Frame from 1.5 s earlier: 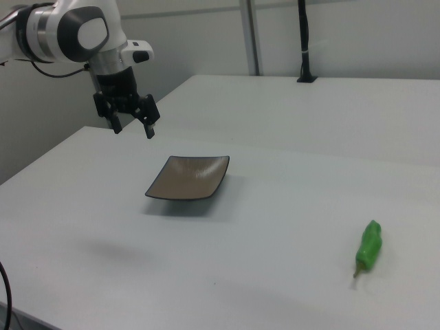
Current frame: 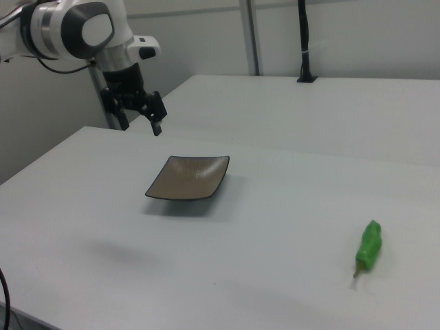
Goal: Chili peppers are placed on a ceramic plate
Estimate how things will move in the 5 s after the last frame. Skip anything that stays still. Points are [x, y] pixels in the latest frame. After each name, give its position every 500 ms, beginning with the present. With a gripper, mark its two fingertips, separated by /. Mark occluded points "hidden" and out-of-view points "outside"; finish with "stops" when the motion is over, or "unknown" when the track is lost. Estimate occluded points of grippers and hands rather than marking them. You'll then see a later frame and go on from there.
green chili pepper: [369, 247] [369, 247] [369, 247] [369, 247] [369, 247] [369, 247] [369, 247] [364, 239] [338, 212] [275, 169] [216, 152]
gripper: [158, 134]/[128, 129] [187, 137]/[156, 131] [239, 148]/[207, 142] [301, 167]/[269, 160] [350, 205]/[317, 194] [379, 242]/[346, 229] [382, 256]/[350, 242] [376, 252]/[362, 246] [356, 229]/[345, 225] [275, 177]/[273, 176] [214, 164]/[212, 163]

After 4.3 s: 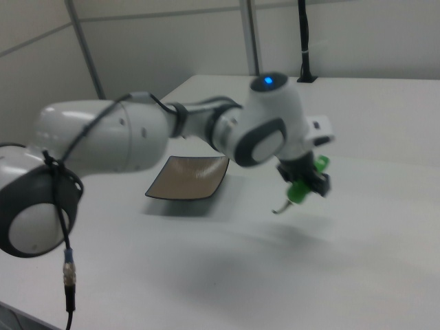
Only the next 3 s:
green chili pepper: [306, 181] [238, 154] [194, 155] [190, 163] [192, 172] stops
gripper: [314, 197]/[311, 196] [238, 165]/[236, 165] [194, 167]/[192, 166] [192, 174]/[189, 172] [195, 182]/[184, 173] [193, 165]/[172, 151] [163, 138]/[137, 128]

